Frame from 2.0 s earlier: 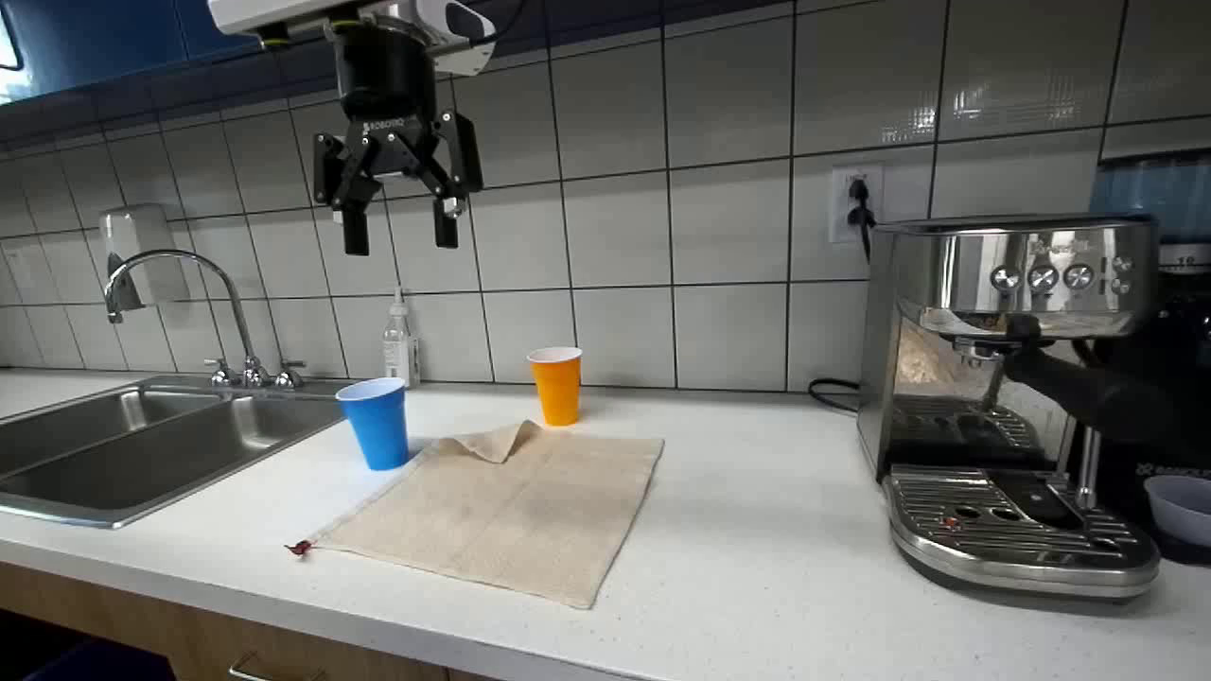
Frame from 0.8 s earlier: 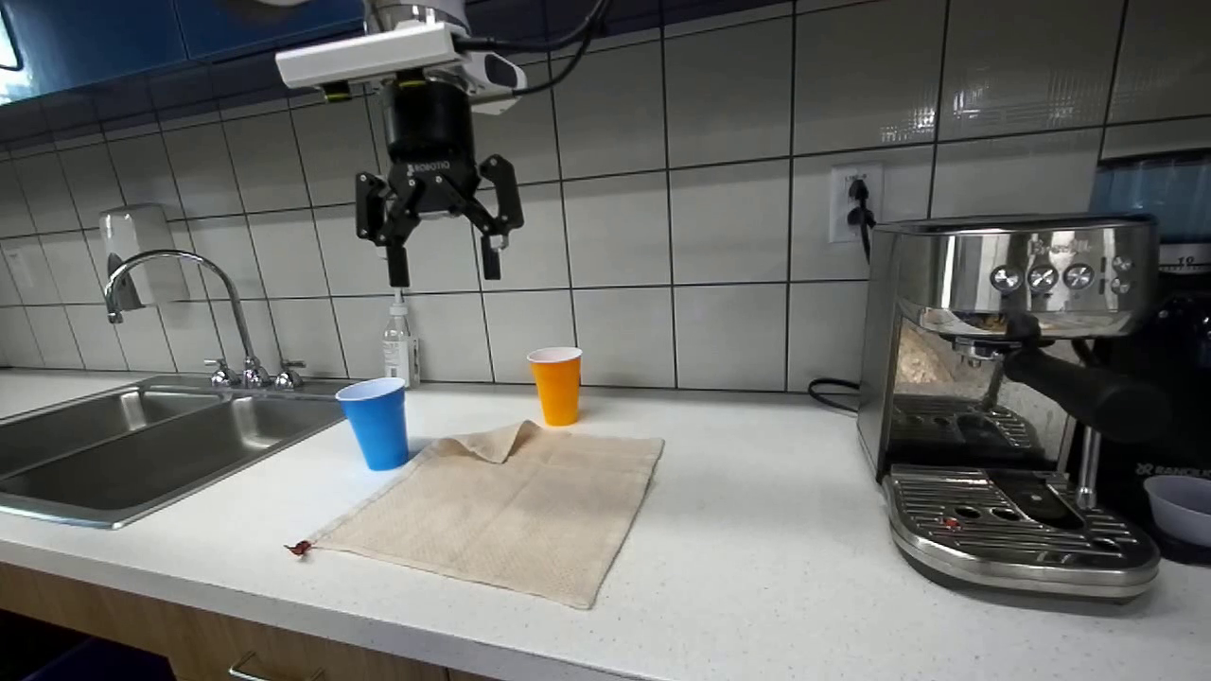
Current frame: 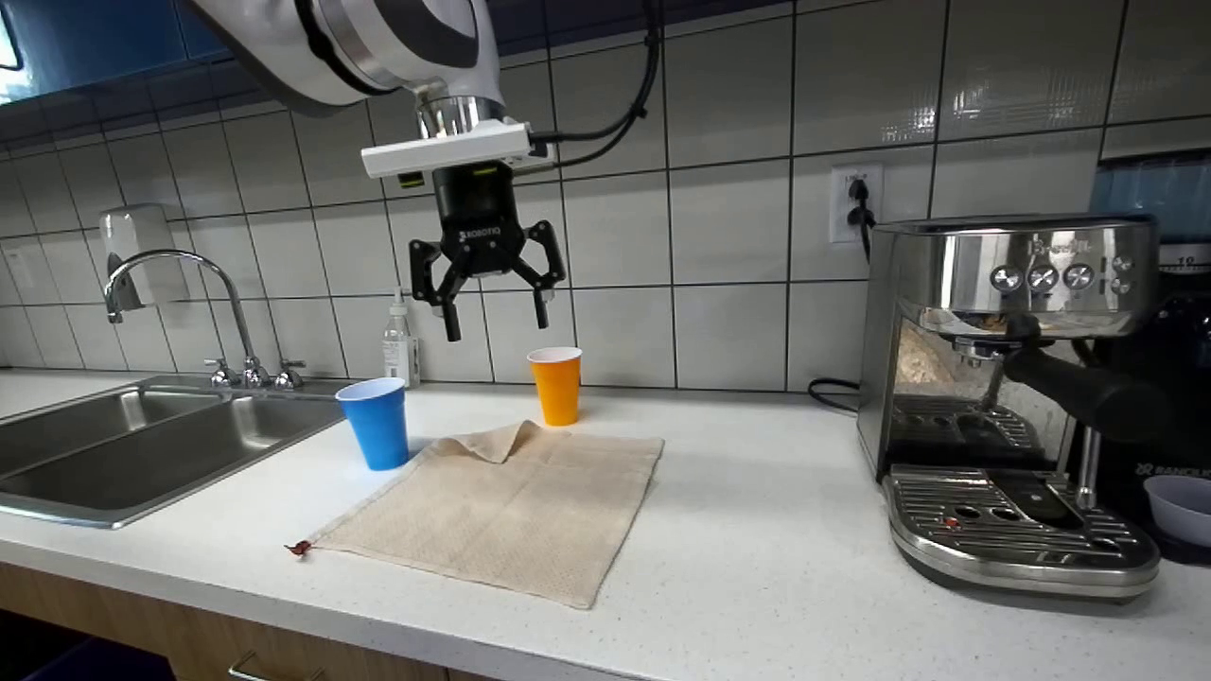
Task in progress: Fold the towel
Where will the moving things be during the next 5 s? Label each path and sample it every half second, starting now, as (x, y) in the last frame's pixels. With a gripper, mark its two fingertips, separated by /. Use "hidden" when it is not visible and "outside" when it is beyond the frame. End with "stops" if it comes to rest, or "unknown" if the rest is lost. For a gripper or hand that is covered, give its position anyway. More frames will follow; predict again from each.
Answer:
gripper: (543, 328)/(460, 341) (526, 344)/(447, 361) (501, 360)/(426, 380) (493, 369)/(419, 389) (495, 371)/(422, 391) (493, 398)/(425, 421) (494, 407)/(432, 431) (501, 412)/(443, 438) (511, 422)/(455, 450) stops

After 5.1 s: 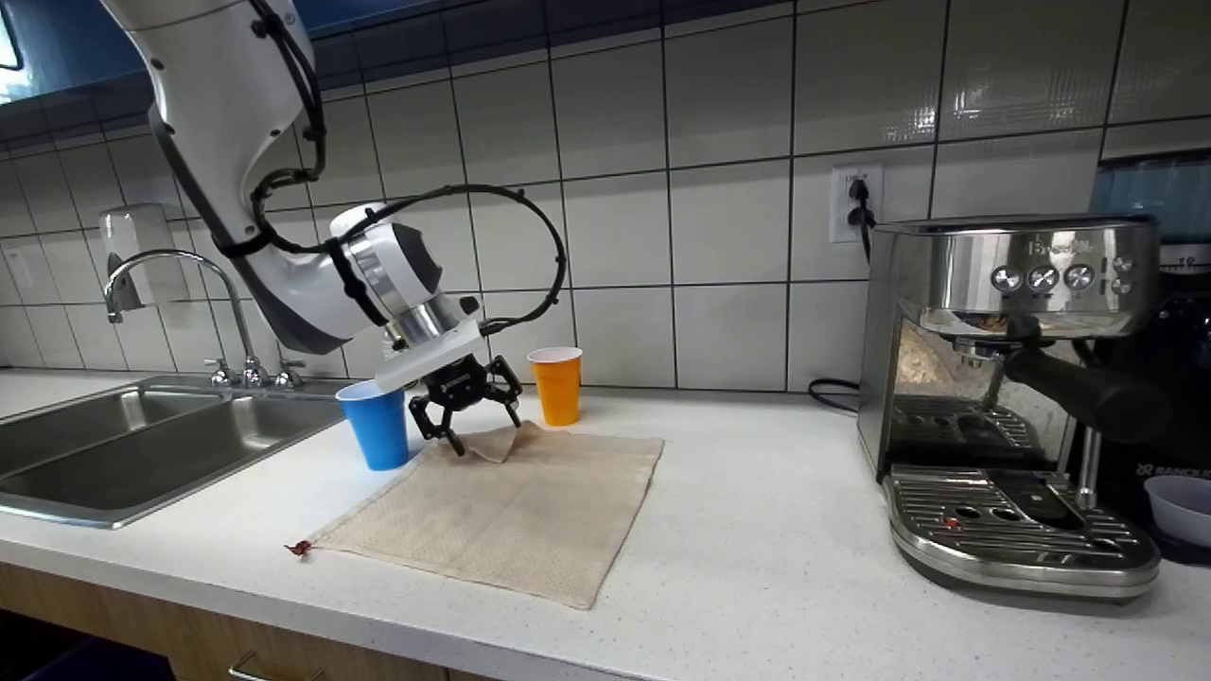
gripper: (516, 426)/(463, 454) (505, 440)/(483, 452) (496, 446)/(494, 447) (496, 439)/(495, 440) (512, 415)/(510, 416) (508, 422)/(506, 422) (510, 418)/(508, 419) (526, 421)/(524, 421) (554, 421)/(552, 422) (567, 417)/(565, 418) (569, 429)/(567, 431)

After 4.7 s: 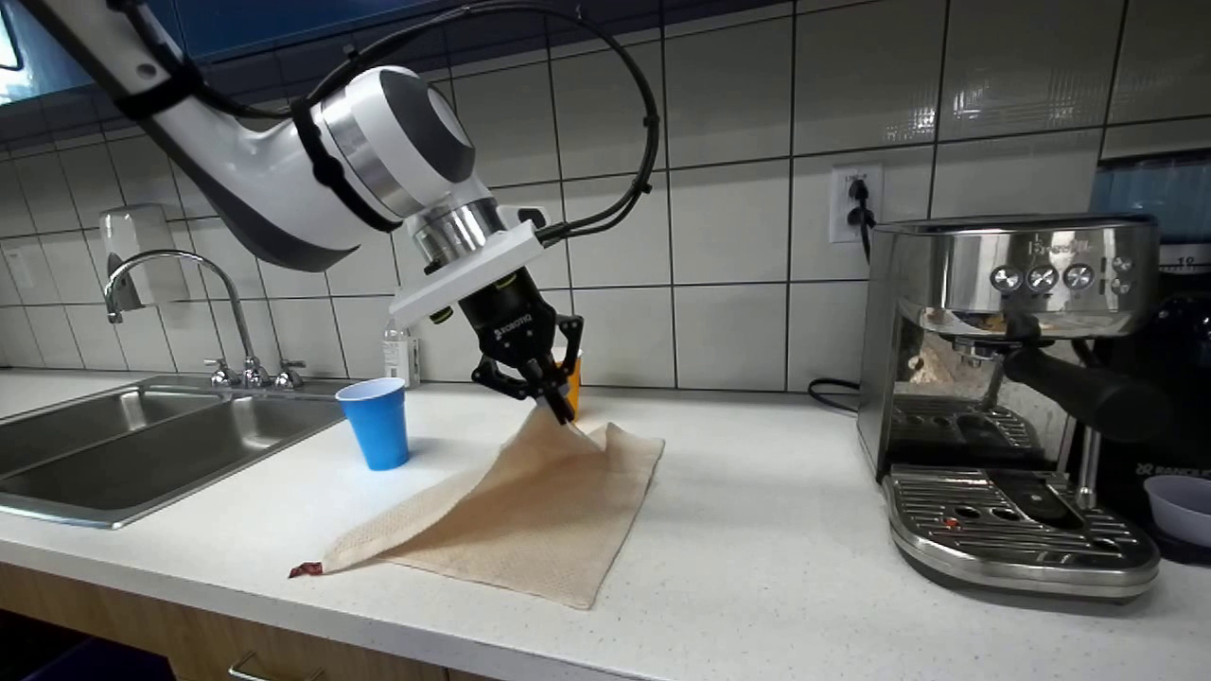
gripper: (570, 420)/(568, 421) (567, 439)/(565, 440) (574, 456)/(572, 458) (577, 480)/(575, 481) (567, 514)/(553, 523) (583, 497)/(521, 540) (566, 484)/(476, 524) (559, 459)/(474, 482) (581, 443)/(510, 453) (608, 432)/(545, 438) (629, 430)/(569, 436)

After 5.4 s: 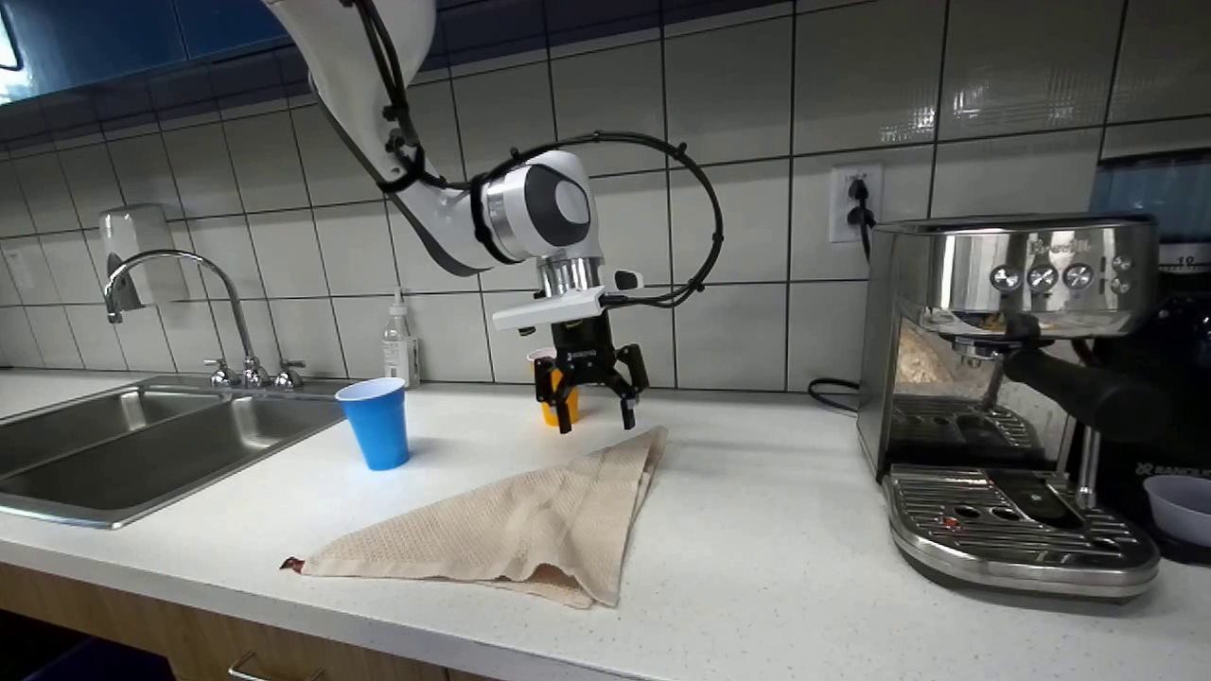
beige towel: (524, 530) (524, 530) (524, 530) (524, 530) (524, 530) (524, 530) (524, 530) (524, 530) (526, 528) (539, 519) (557, 508)
gripper: (629, 430)/(569, 435) (629, 430)/(569, 435) (629, 434)/(569, 437) (661, 442)/(605, 437) (682, 443)/(628, 436) (685, 437)/(632, 431) (684, 443)/(631, 437) (671, 449)/(644, 446) (661, 449)/(659, 449) (677, 434)/(675, 434) (684, 419)/(682, 419)

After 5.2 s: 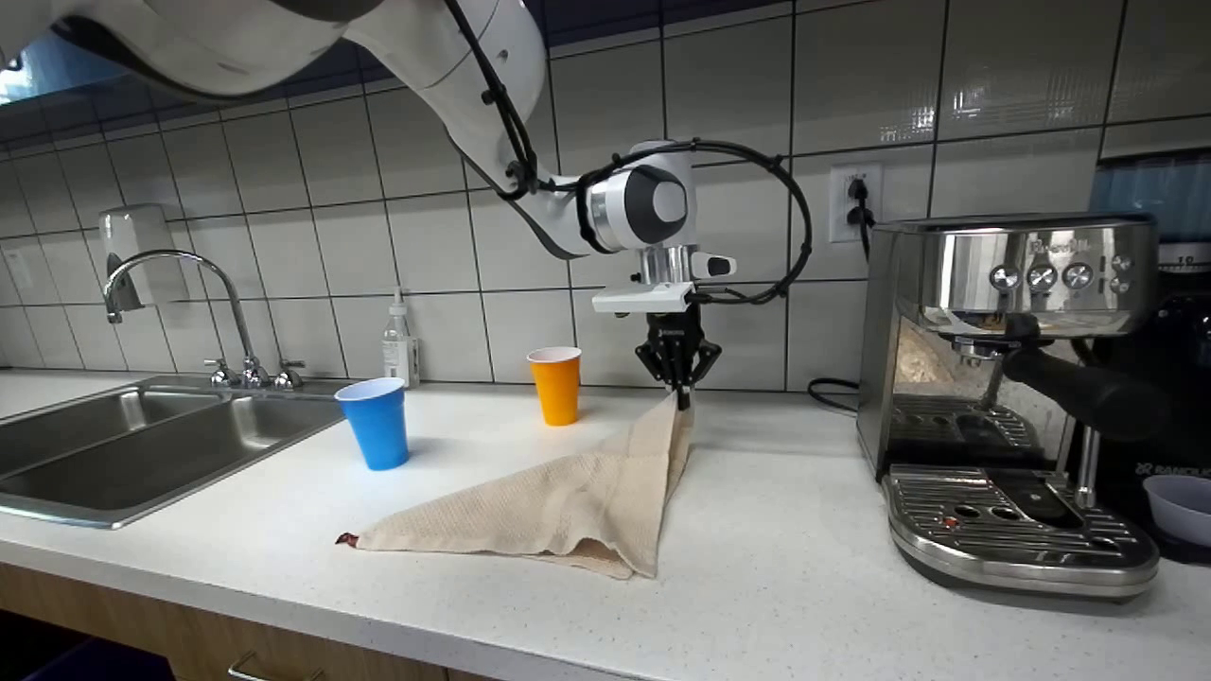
beige towel: (564, 503) (565, 499) (567, 495) (566, 492) (559, 494) (551, 496) (539, 500) (521, 506) (503, 513) (493, 517) (487, 521)
gripper: (685, 411)/(683, 411) (682, 389)/(680, 389) (664, 384)/(662, 384) (649, 380)/(647, 380) (623, 389)/(621, 389) (578, 388)/(576, 388) (539, 387)/(537, 388) (493, 401)/(491, 401) (453, 427)/(451, 427) (436, 453)/(434, 453) (428, 474)/(426, 475)

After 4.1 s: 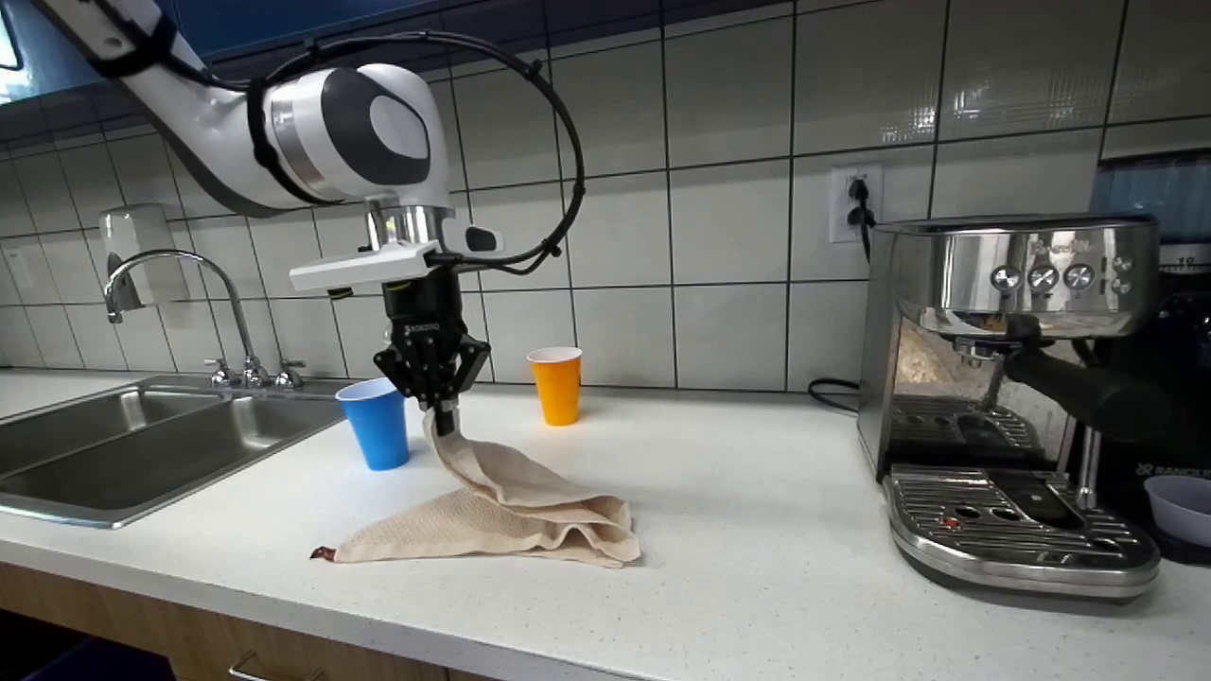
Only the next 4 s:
beige towel: (498, 515) (491, 518) (485, 522) (480, 525) stops
gripper: (446, 434)/(444, 434) (434, 460)/(432, 460) (425, 479)/(423, 479) (420, 493)/(398, 495) (437, 486)/(373, 492) (457, 484)/(384, 488) (501, 479)/(426, 479) (531, 472)/(453, 470) (537, 469)/(457, 467)

